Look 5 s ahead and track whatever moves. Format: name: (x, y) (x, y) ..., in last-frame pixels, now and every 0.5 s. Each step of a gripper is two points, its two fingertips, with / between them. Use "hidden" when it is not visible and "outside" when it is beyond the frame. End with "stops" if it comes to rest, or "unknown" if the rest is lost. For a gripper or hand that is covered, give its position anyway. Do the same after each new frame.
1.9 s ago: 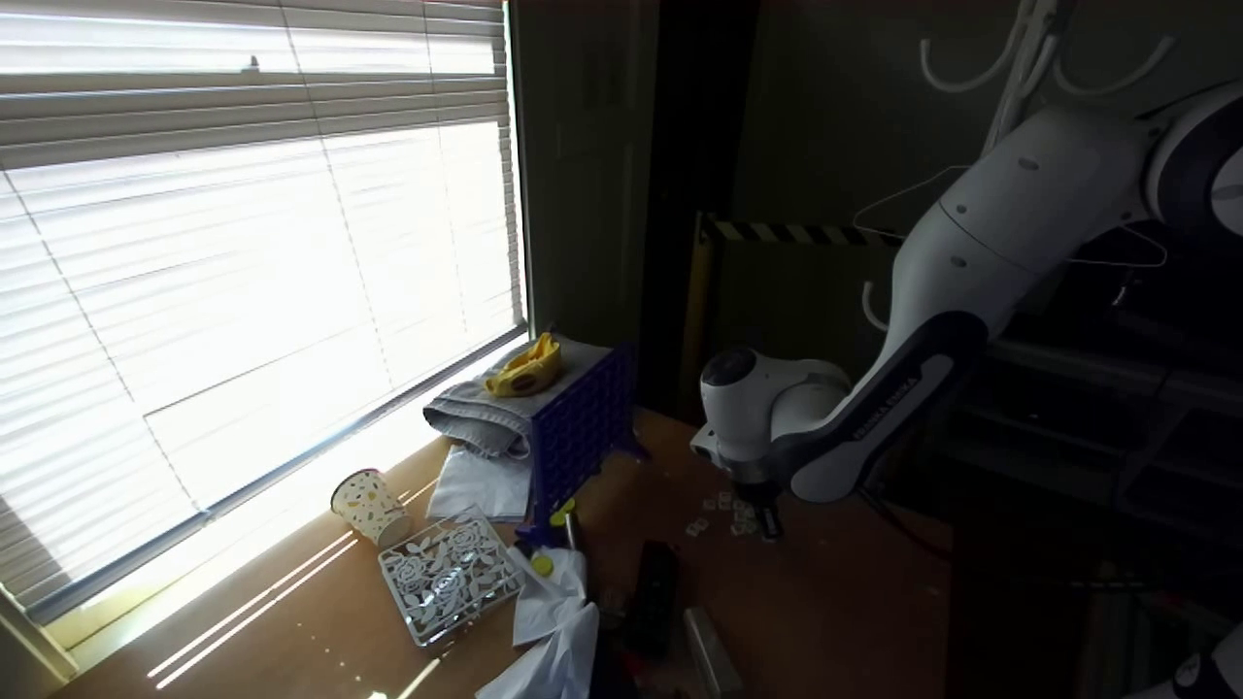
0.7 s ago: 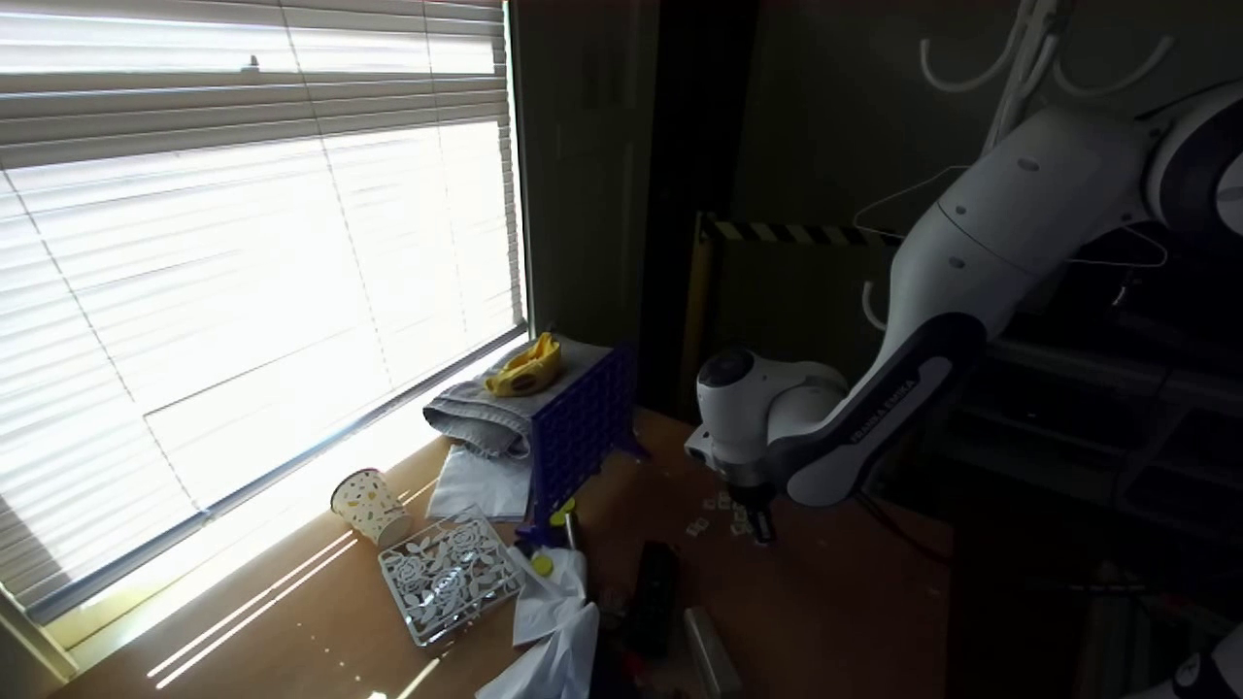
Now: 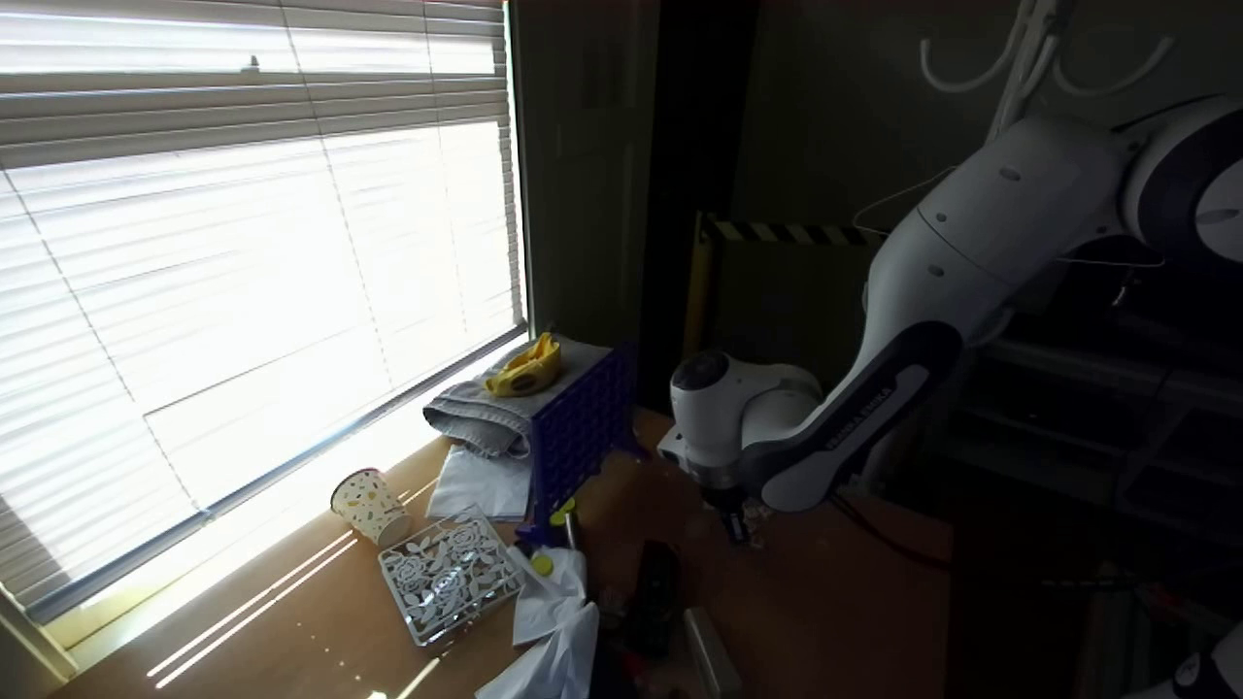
small white letter tile: (755, 542) (755, 542) (755, 542) (755, 542) (755, 542) (754, 542) (749, 540) (741, 537) (731, 535) (722, 531) (717, 526)
gripper: (733, 537)/(733, 538) (735, 534)/(735, 535) (755, 536)/(755, 536) (765, 538)/(765, 538) (766, 541)/(766, 541) (765, 540)/(765, 540) (759, 538)/(760, 539) (749, 536)/(750, 536) (740, 532)/(740, 532) (732, 527)/(732, 528) (728, 523)/(728, 523)

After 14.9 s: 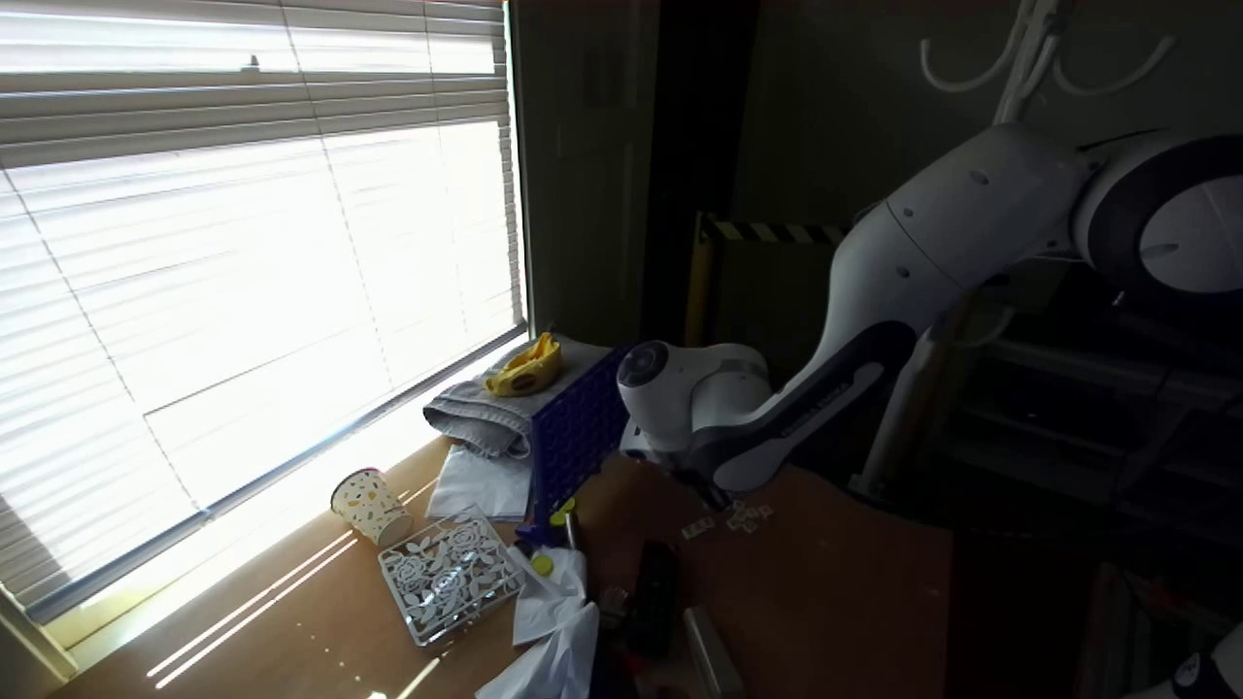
gripper: (712, 504)/(712, 504) (708, 508)/(708, 508) (706, 505)/(706, 506) (720, 499)/(720, 500) (720, 500)/(720, 500) (719, 502)/(719, 502) (725, 504)/(725, 504) (726, 506)/(726, 506) (729, 510)/(729, 511) (731, 517)/(731, 517) (732, 520)/(732, 520)

